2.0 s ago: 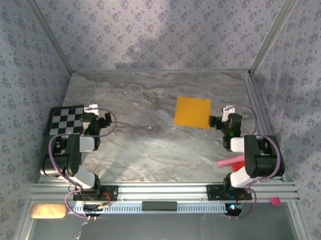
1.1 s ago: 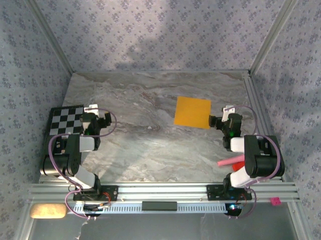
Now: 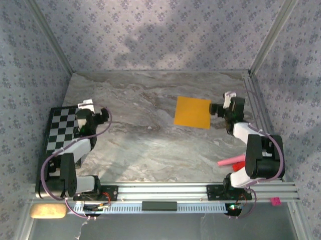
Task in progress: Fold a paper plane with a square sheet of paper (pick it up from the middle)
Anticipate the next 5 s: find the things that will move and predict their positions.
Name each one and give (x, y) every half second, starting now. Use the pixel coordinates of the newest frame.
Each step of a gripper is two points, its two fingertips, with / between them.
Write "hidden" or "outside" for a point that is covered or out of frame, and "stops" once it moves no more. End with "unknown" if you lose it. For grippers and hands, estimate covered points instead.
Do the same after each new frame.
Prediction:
orange square paper sheet: (193, 112) (193, 112) (192, 112) (188, 115) (176, 122) (164, 130) (155, 136) stops
robot's left gripper: (85, 112)/(102, 108) (90, 113)/(103, 103) (108, 120)/(120, 112) (108, 121)/(121, 113) (109, 126)/(122, 118) (114, 128)/(127, 121) (128, 128)/(144, 125) (142, 128)/(158, 128) (148, 132)/(163, 133) stops
robot's right gripper: (213, 105)/(230, 105) (198, 98)/(210, 104) (189, 103)/(202, 109) (183, 109)/(196, 115) (162, 122)/(175, 128) (149, 131)/(164, 136) (176, 111)/(192, 116) (201, 120)/(214, 129) (193, 127)/(207, 133) (189, 131)/(204, 136) (188, 132)/(202, 137)

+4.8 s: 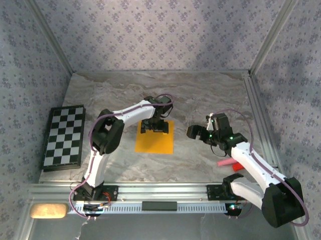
orange square paper sheet: (155, 136) (155, 136) (156, 136) (156, 136) (156, 136) (156, 136) (156, 136) (155, 136) (154, 134) (169, 127) (174, 129)
robot's left gripper: (147, 133)/(163, 133) (147, 135)/(163, 136) (148, 136)/(164, 136) (148, 136)/(164, 136) (149, 136)/(163, 136) (148, 136)/(164, 135) (148, 136)/(164, 136) (149, 136)/(163, 136) (152, 133)/(159, 133) (164, 125)/(170, 124) (170, 129)/(175, 125)
robot's right gripper: (188, 132)/(203, 137) (188, 132)/(202, 137) (187, 130)/(201, 136) (189, 129)/(203, 136) (190, 130)/(204, 136) (190, 129)/(204, 136) (190, 129)/(204, 136) (191, 130)/(205, 137) (190, 129)/(205, 136) (191, 128)/(205, 136) (187, 124)/(198, 132)

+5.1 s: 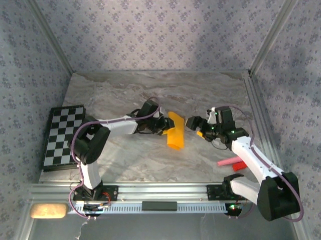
orange square paper sheet: (175, 130) (173, 134) (170, 134) (168, 134) (166, 134) stops
robot's left gripper: (171, 130)/(175, 127) (167, 134)/(173, 131) (161, 134)/(169, 132) (157, 132)/(167, 130) (154, 132)/(163, 130) (152, 133)/(161, 132) stops
robot's right gripper: (186, 124)/(197, 132) (184, 126)/(196, 133) (184, 126)/(197, 133) (182, 128)/(195, 135) (178, 128)/(190, 135) (179, 127)/(190, 135) (180, 127)/(191, 135) stops

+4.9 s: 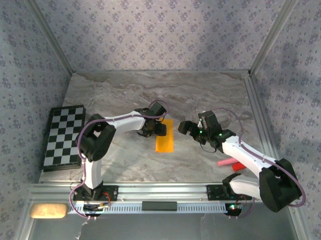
robot's left gripper: (151, 134)/(162, 133) (151, 133)/(162, 134) (151, 134)/(162, 134) (151, 134)/(162, 133) (151, 134)/(162, 134) (151, 134)/(162, 134) (151, 134)/(162, 134) (151, 134)/(162, 134) (151, 134)/(162, 134) (150, 130)/(160, 127) (165, 126)/(165, 126)
robot's right gripper: (180, 128)/(193, 135) (180, 129)/(191, 136) (181, 131)/(187, 136) (180, 131)/(186, 136) (177, 133)/(178, 134) (177, 135)/(179, 136) (172, 132)/(172, 132) (168, 131)/(169, 131) (168, 134)/(169, 134) stops

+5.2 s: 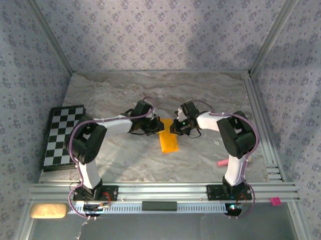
robot's left gripper: (165, 130)/(165, 130) (161, 136)/(161, 136) (162, 133)/(162, 133) (162, 140)/(162, 140) (162, 139)/(162, 139) (162, 144)/(163, 144) (164, 142)/(164, 142) (163, 148)/(163, 148) (163, 146)/(163, 146) (163, 151)/(163, 151) (163, 152)/(163, 152)

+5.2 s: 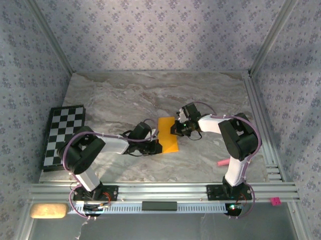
robot's left gripper: (162, 152)/(163, 152) (161, 146)/(161, 146) (163, 130)/(163, 130) (162, 133)/(162, 133) (163, 128)/(163, 128) (161, 128)/(161, 128) (163, 123)/(163, 123) (161, 125)/(161, 125) (158, 122)/(159, 122) (154, 117)/(154, 117) (163, 125)/(163, 125)

